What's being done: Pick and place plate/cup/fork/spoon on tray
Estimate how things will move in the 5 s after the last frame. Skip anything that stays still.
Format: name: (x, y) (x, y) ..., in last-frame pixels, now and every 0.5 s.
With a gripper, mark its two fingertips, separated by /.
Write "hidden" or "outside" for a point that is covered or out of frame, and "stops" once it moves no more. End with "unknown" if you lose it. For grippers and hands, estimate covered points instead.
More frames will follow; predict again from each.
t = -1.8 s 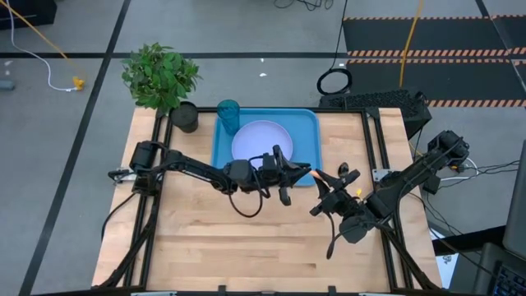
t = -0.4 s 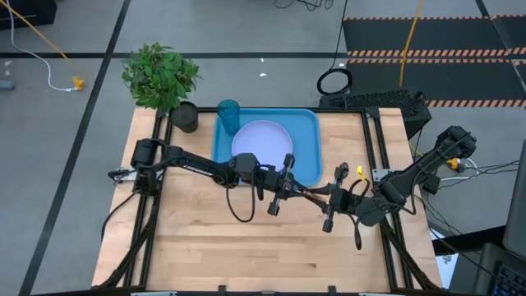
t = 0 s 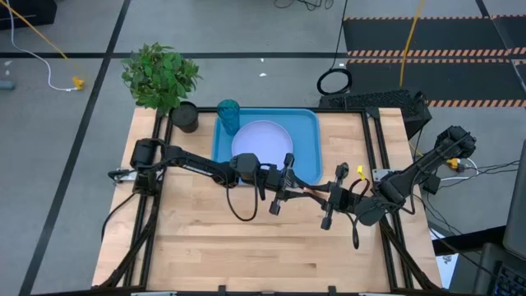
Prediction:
fork with orange handle: (306, 190) (307, 182) (296, 160) (296, 151) (297, 144) (303, 147) stops
robot's left gripper: (311, 192)/(309, 199) (291, 179)/(290, 189) (265, 177)/(265, 183) (262, 178)/(262, 183) (263, 176)/(264, 180) (266, 173)/(266, 178) (267, 172)/(267, 178) (267, 172)/(267, 178) (267, 173)/(267, 178) (266, 178)/(266, 183) (267, 181)/(267, 186)
robot's right gripper: (306, 188)/(307, 185) (306, 181)/(307, 178) (297, 163)/(299, 160) (291, 153)/(293, 151) (295, 147)/(297, 147) (300, 149)/(302, 149) (300, 149)/(304, 149) (297, 146)/(302, 146) (301, 141)/(302, 141) (305, 148)/(305, 148) (302, 146)/(302, 146)

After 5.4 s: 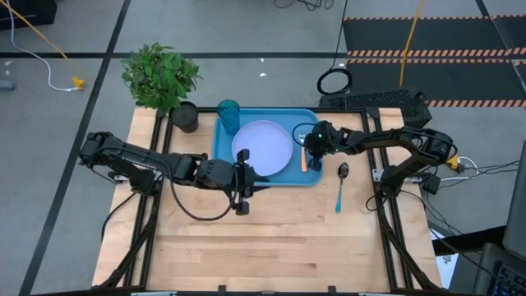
robot's right gripper: (304, 148)/(304, 148) (301, 151)/(301, 151) (298, 153)/(298, 153) (297, 152)/(297, 152) (299, 145)/(299, 145) (299, 144)/(299, 144) (299, 145)/(299, 145) (301, 157)/(301, 157) (300, 163)/(300, 163) stops

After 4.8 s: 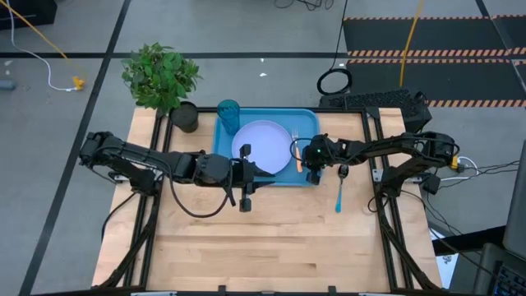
spoon with blue handle: (341, 187) (341, 187) (341, 187) (341, 187) (341, 187) (340, 184) (339, 181) (335, 175) (317, 155) (309, 146) (307, 143)
robot's right gripper: (300, 164)/(300, 164) (299, 165)/(299, 165) (312, 160)/(312, 160) (331, 180)/(335, 179) (337, 184)/(344, 181) (339, 184)/(345, 183) (338, 179)/(339, 179) (334, 172)/(334, 172) (315, 154)/(315, 154) (306, 140)/(306, 140) (303, 139)/(303, 139)

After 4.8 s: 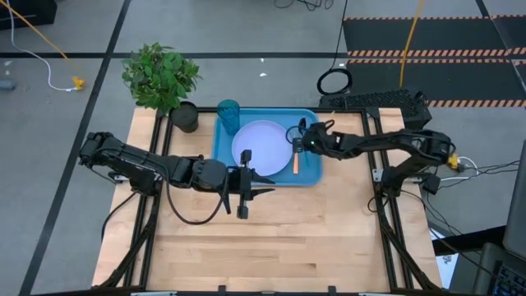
robot's left gripper: (275, 183)/(275, 189) (275, 182)/(275, 187) (275, 182)/(275, 187) (275, 182)/(275, 187) (275, 182)/(275, 187) (272, 179)/(272, 184) (256, 169)/(256, 174) (250, 160)/(251, 165) (236, 154)/(237, 159) (230, 150)/(232, 154) (224, 155)/(225, 159)
robot's right gripper: (302, 139)/(302, 139) (307, 140)/(307, 140) (307, 142)/(307, 142) (305, 143)/(306, 143) (302, 142)/(305, 142) (295, 145)/(297, 142) (306, 152)/(306, 152) (314, 157)/(314, 157) (318, 162)/(318, 162) (321, 169)/(321, 169) (324, 175)/(324, 175)

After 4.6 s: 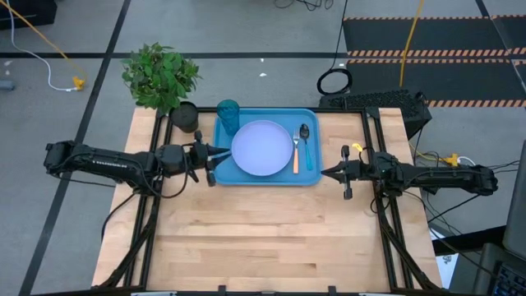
robot's left gripper: (230, 150)/(232, 154) (220, 154)/(221, 158) (210, 161)/(210, 165) (208, 157)/(209, 161) (208, 159)/(209, 164) (211, 167)/(211, 169) (211, 177)/(211, 177) (209, 179)/(209, 179) (205, 176)/(205, 176) (206, 173)/(206, 173) (206, 171)/(206, 171)
robot's right gripper: (321, 171)/(321, 171) (325, 175)/(325, 175) (326, 179)/(326, 179) (328, 181)/(328, 181) (330, 179)/(330, 179) stops

